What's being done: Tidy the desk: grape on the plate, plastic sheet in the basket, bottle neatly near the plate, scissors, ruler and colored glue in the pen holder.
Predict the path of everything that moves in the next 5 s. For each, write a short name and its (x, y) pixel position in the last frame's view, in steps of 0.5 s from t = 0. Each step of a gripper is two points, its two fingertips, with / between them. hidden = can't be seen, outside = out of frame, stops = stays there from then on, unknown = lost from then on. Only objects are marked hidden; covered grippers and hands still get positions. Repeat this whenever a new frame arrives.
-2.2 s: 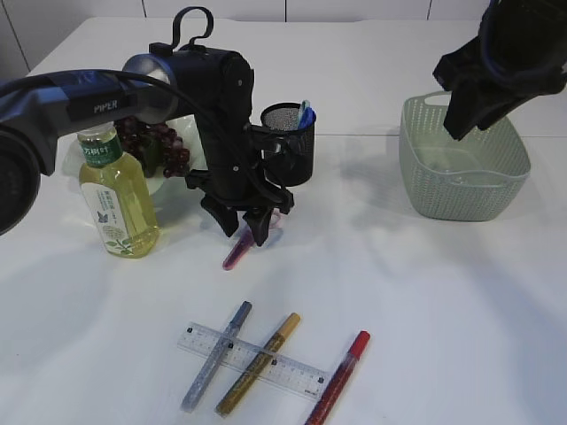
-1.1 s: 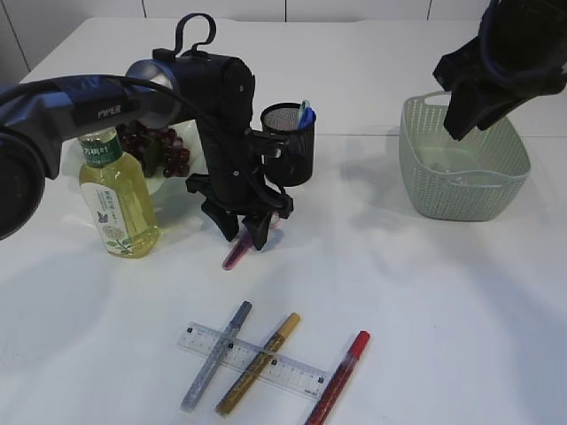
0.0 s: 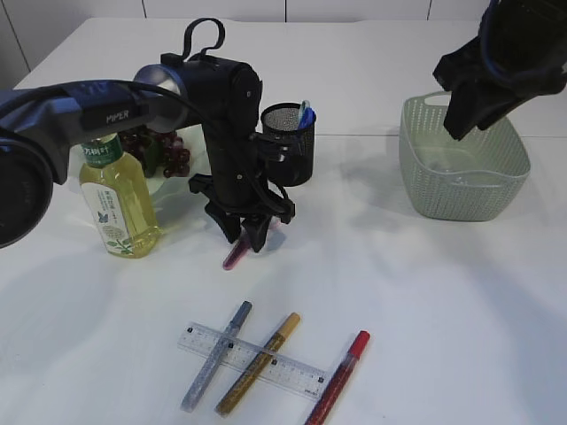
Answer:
pink scissors: (252, 238) (250, 237) (249, 236) (249, 236) (259, 238) (262, 228) (261, 220) (261, 211) (256, 192) (248, 168) (271, 104)
robot's left gripper: (238, 239)/(258, 246) (238, 239)/(252, 244) (238, 240)/(249, 244) (239, 240)/(248, 244) (246, 240)/(256, 244) (251, 232)/(261, 235) (251, 237)/(262, 240) (249, 215)/(260, 217) (247, 200)/(258, 203) (236, 176)/(248, 179) (265, 96)/(276, 97)

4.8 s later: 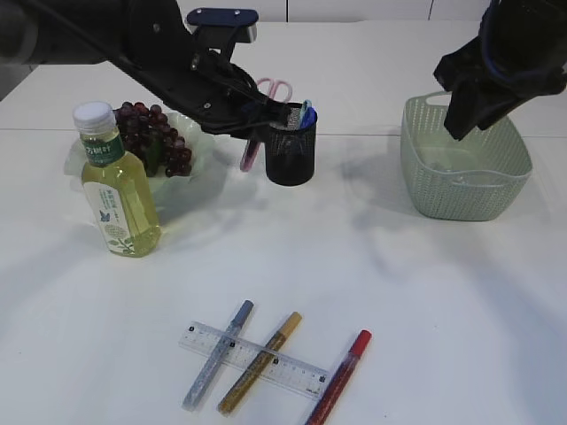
pink scissors: (264, 121) (284, 68) (291, 48) (286, 50) (287, 62) (293, 82) (295, 96) (290, 133) (289, 138) stops
robot's left gripper: (254, 128)/(266, 130) (279, 78)/(290, 80) (289, 61)/(300, 62) (282, 60)/(292, 61) (286, 75)/(297, 76) (291, 94)/(301, 96) (291, 101)/(302, 103) (288, 103)/(301, 105) (280, 107)/(295, 110) (255, 91)/(271, 94) (212, 115)/(235, 118)
robot's right gripper: (453, 132)/(476, 125) (453, 132)/(476, 125) (453, 132)/(476, 124) (454, 132)/(476, 124) (454, 132)/(476, 124) (452, 130)/(475, 122) (452, 129)/(474, 121) (452, 129)/(474, 121) (451, 128)/(474, 120) (451, 128)/(473, 119) (442, 128)/(464, 121)

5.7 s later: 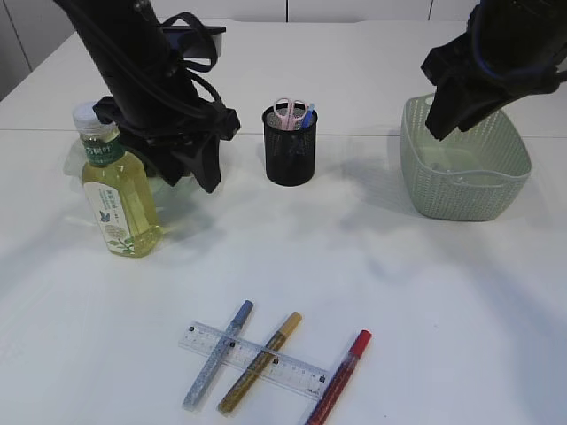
robot's left gripper: (181, 179)/(212, 185) (178, 213)/(210, 220) (89, 239)/(122, 248) outside/(18, 239) outside outside stops
robot's right gripper: (435, 132)/(457, 126) (427, 131)/(449, 126) (413, 132)/(435, 127) (302, 217)/(330, 198) (255, 304)/(282, 275) (219, 332)/(246, 300) (223, 359)/(248, 326) (223, 370)/(248, 337) (224, 376)/(249, 343) stops

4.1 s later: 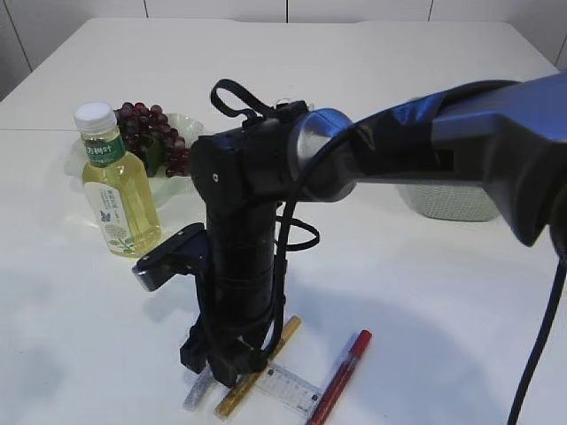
clear plastic ruler: (252, 369) (251, 369) (251, 369) (251, 369) (248, 365) (243, 357) (239, 348) (233, 327) (234, 280) (269, 204) (275, 75)
robot's right gripper: (224, 378)/(248, 345) (226, 376)/(250, 343) (224, 375)/(249, 343) (223, 375)/(248, 343) (223, 378)/(248, 346) (228, 372)/(244, 353) (212, 348)/(228, 329) (208, 336)/(225, 318) (210, 293)/(227, 274) (252, 205)/(270, 189) (260, 64)/(281, 52)

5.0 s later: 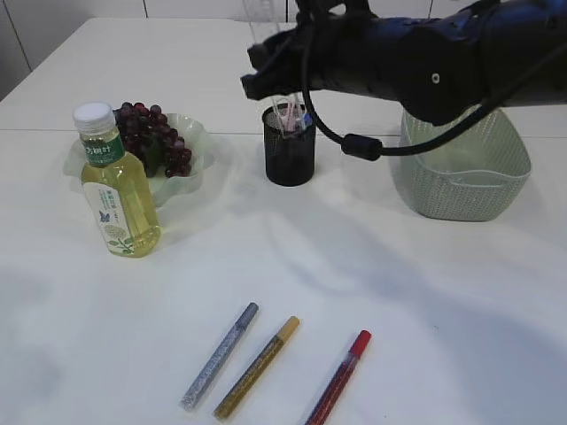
clear plastic ruler: (275, 65) (279, 58) (282, 58) (285, 78) (286, 85) (286, 92) (285, 97) (284, 100) (281, 125) (279, 136) (279, 136)
robot's right gripper: (258, 52)/(280, 41) (262, 22)/(283, 14) (271, 30)/(291, 25) (277, 60)/(296, 55) (279, 62)/(297, 57) (279, 74)/(297, 69) (278, 80)/(297, 76) (276, 81)/(296, 75) (273, 82)/(297, 75) (271, 77)/(296, 70) (266, 47)/(293, 41)

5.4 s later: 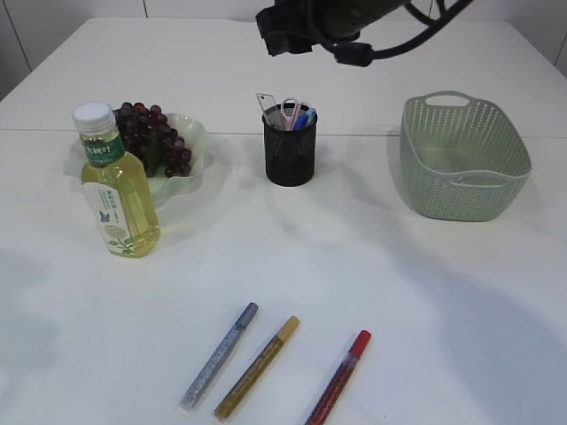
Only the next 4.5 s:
robot's left gripper: outside outside outside outside/(19, 284) (124, 289)/(151, 304) (203, 315)/(230, 323) (220, 318)/(246, 326) (222, 325)/(247, 335) (228, 322)/(253, 331) (229, 317)/(253, 327)
robot's right gripper: (273, 45)/(302, 38) (316, 126)/(346, 120) (324, 120)/(356, 114) (476, 200)/(514, 186) outside outside outside stops

